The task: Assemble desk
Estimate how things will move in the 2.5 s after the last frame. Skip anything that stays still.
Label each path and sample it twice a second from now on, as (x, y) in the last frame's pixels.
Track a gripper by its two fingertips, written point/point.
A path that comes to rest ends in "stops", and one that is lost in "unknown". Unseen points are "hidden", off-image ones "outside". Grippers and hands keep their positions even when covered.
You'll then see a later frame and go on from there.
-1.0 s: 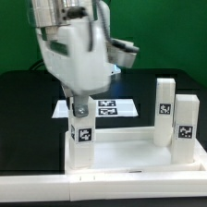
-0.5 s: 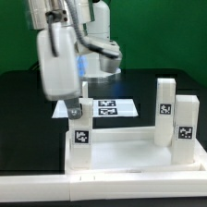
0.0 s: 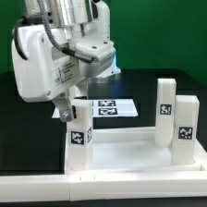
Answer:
white desk leg: (80, 135) (80, 135) (76, 134) (73, 133) (74, 133) (75, 134)
white desk top with legs: (132, 151) (132, 151) (130, 151) (127, 152) stops
gripper: (80, 109)/(73, 118) (77, 111)/(95, 121) (65, 117)/(99, 122) (69, 114)/(78, 119) (77, 116)/(72, 122) (79, 117)/(71, 123)

